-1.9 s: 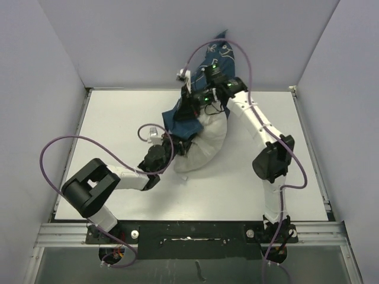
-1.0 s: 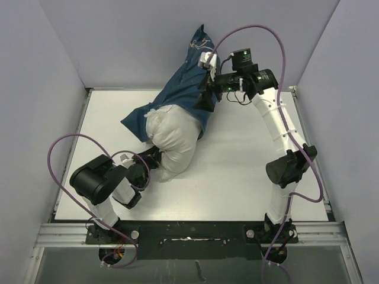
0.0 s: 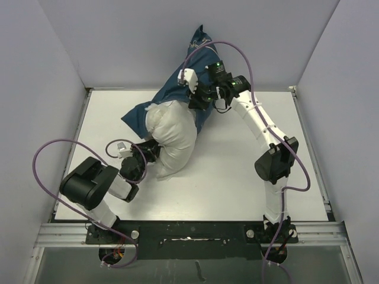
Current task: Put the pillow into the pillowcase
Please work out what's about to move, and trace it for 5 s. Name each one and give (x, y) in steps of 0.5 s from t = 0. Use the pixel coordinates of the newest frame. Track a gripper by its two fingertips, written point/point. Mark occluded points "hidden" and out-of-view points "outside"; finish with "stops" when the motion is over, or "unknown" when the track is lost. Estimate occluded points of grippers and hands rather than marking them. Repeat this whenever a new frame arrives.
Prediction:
white pillow: (179, 118) (177, 118) (177, 119) (179, 118) (194, 127) (210, 135) (209, 128) (196, 124) (188, 126) (183, 127) (182, 127)
blue pillowcase: (180, 92) (182, 91) (185, 91) (195, 90) (210, 104) (226, 118) (208, 105) (189, 96) (179, 105) (176, 111) (177, 111)
robot's left gripper: (161, 138)/(160, 136) (146, 140)/(158, 139) (153, 117)/(173, 129) (167, 111)/(168, 111) (187, 114)/(188, 115) (198, 119)/(198, 120) (197, 117)/(197, 117) (179, 124)/(179, 123) (168, 125)/(168, 124) (147, 134)/(157, 128) (142, 148)/(153, 145)
robot's right gripper: (189, 107)/(190, 106) (189, 105)/(190, 104) (186, 105)/(186, 105) (176, 100)/(176, 99) (174, 100)/(174, 99) (193, 96)/(193, 96) (174, 110)/(174, 110) (174, 136)/(174, 135) (178, 135)/(179, 134) (182, 128)/(180, 113) (219, 125)/(223, 110)

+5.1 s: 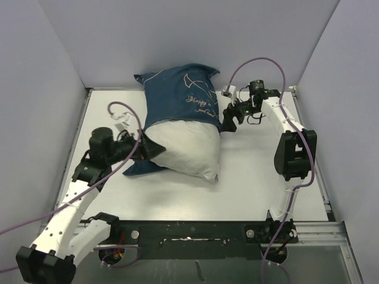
white pillow: (182, 127) (181, 125) (178, 123) (179, 121) (184, 120) (187, 121) (190, 123) (189, 127) (190, 128) (191, 125) (191, 111)
blue pillowcase: (177, 111) (177, 111) (175, 112) (178, 112) (184, 111) (188, 111) (192, 112) (192, 113) (193, 112) (195, 109) (191, 111)
robot's left gripper: (154, 148)/(165, 148) (212, 149)/(216, 172) (203, 141)/(203, 142) (193, 120)/(194, 121) (189, 110)/(190, 110) (192, 107)/(194, 107) (203, 123)/(214, 131) (177, 130)/(188, 136) (145, 136)/(156, 137) (135, 169)/(144, 163) (147, 157)/(151, 152)
robot's right gripper: (220, 130)/(225, 117) (215, 125)/(221, 115) (215, 126)/(216, 126) (210, 129)/(210, 128) (202, 126)/(202, 125) (209, 128)/(209, 127) (225, 130)/(223, 114) (200, 147)/(187, 124) (178, 168)/(164, 147) (171, 153)/(167, 142) (177, 97)/(178, 95)

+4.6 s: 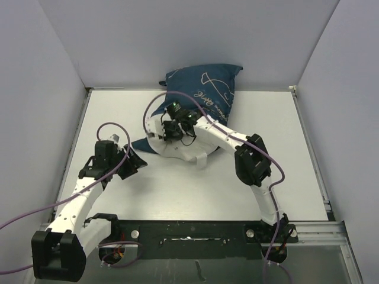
white pillow: (191, 120) (191, 108) (192, 106) (193, 106) (193, 107) (194, 108) (194, 108) (192, 111) (187, 121) (183, 125) (182, 121)
blue pillowcase: (195, 106) (190, 113) (198, 109) (199, 109) (200, 110) (201, 111) (201, 111) (199, 112) (194, 117) stops
robot's left gripper: (138, 170)/(146, 164) (150, 153)/(155, 147) (174, 131)/(180, 125) (179, 130)/(183, 127) (178, 138)/(185, 134) (183, 135)/(186, 133) (182, 139)/(188, 136) (186, 131)/(187, 131) (167, 146)/(167, 146) (168, 145)/(168, 144) (164, 145)/(164, 145)
robot's right gripper: (170, 136)/(169, 134) (179, 90)/(180, 88) (181, 87)/(181, 85) (182, 89)/(182, 86) (181, 90)/(182, 88) (181, 93)/(182, 90) (181, 93)/(182, 90) (182, 93)/(183, 91) (189, 110)/(189, 107) (176, 132)/(171, 112) (163, 131)/(163, 129)

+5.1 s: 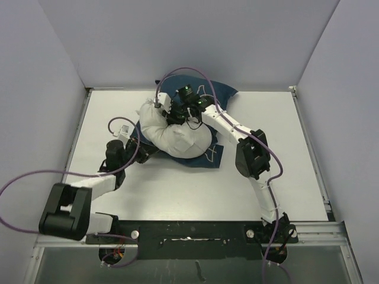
white pillow: (182, 120) (188, 118) (193, 113) (192, 115) (191, 116) (190, 118) (193, 120) (196, 128) (195, 126) (193, 121) (191, 113)
blue pillowcase: (191, 117) (196, 111) (198, 111) (197, 111) (195, 112) (193, 112) (197, 111) (198, 111) stops
robot's left gripper: (160, 148)/(160, 148) (155, 145)/(156, 145) (166, 157)/(173, 151) (173, 141)/(175, 139) (176, 138)/(179, 137) (163, 144)/(163, 144) (160, 146)/(161, 145) (168, 104)/(178, 126) (216, 137)/(211, 160) (216, 137)/(216, 138) (196, 97)/(197, 98)
robot's right gripper: (170, 123)/(170, 121) (175, 124)/(175, 122) (182, 107)/(183, 106) (181, 108)/(182, 107) (181, 109)/(182, 108) (183, 116)/(184, 114) (185, 125)/(185, 123) (198, 132)/(191, 114) (246, 117)/(248, 103) (246, 139)/(253, 128) (238, 137)/(247, 132)

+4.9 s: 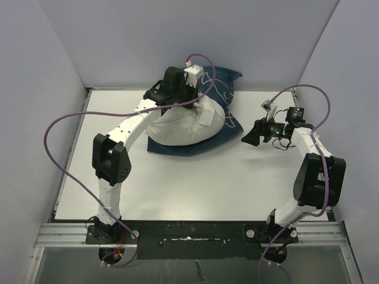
white pillow: (190, 115) (196, 110) (205, 114) (216, 116) (221, 117) (225, 118) (223, 117) (221, 116) (221, 117) (222, 119) (229, 118)
blue pillowcase: (200, 111) (203, 112) (208, 114) (215, 115) (218, 115) (219, 115) (217, 114) (214, 113) (215, 114) (218, 115) (228, 114)
robot's left gripper: (197, 102)/(198, 103) (207, 89)/(208, 89) (220, 96)/(221, 96) (232, 104)/(233, 104) (240, 105)/(242, 105) (241, 105)/(242, 104) (239, 104)/(240, 104) (238, 103)/(239, 103) (235, 105)/(236, 105) (232, 109)/(233, 108) (234, 106)/(235, 106)
robot's right gripper: (242, 140)/(251, 133) (218, 135)/(225, 136) (228, 138)/(236, 141) (256, 144)/(257, 144) (270, 139)/(276, 139) (258, 133)/(261, 133) (251, 137)/(255, 138) (243, 132)/(250, 136) (245, 132)/(246, 133) (253, 141)/(254, 141) (260, 126)/(260, 126)

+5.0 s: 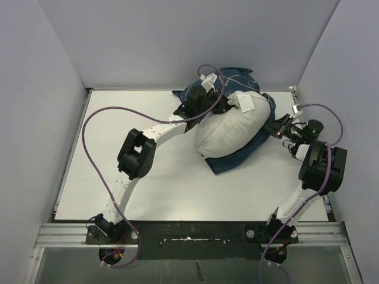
white pillow: (229, 118) (234, 116) (237, 118) (239, 119) (223, 112) (202, 101) (176, 100) (178, 135) (180, 150) (179, 152) (172, 150)
blue pillowcase: (229, 114) (241, 111) (256, 110) (270, 109) (256, 104) (234, 99) (187, 94) (160, 117) (146, 128) (144, 125) (140, 121)
robot's left gripper: (234, 106)/(235, 105) (236, 106)/(237, 106) (223, 91)/(224, 91) (209, 105)/(211, 105) (209, 119)/(211, 119) (195, 94)/(196, 93) (184, 46)/(186, 47) (202, 145)/(203, 145) (189, 125)/(201, 128) (222, 112)/(233, 135) (197, 134)/(198, 135)
robot's right gripper: (260, 124)/(260, 125) (256, 119)/(256, 120) (244, 102)/(244, 102) (247, 87)/(247, 87) (212, 111)/(213, 111) (209, 82)/(209, 82) (179, 80)/(179, 79) (211, 142)/(211, 143) (209, 134)/(209, 135) (204, 133)/(204, 133) (205, 132)/(205, 132)

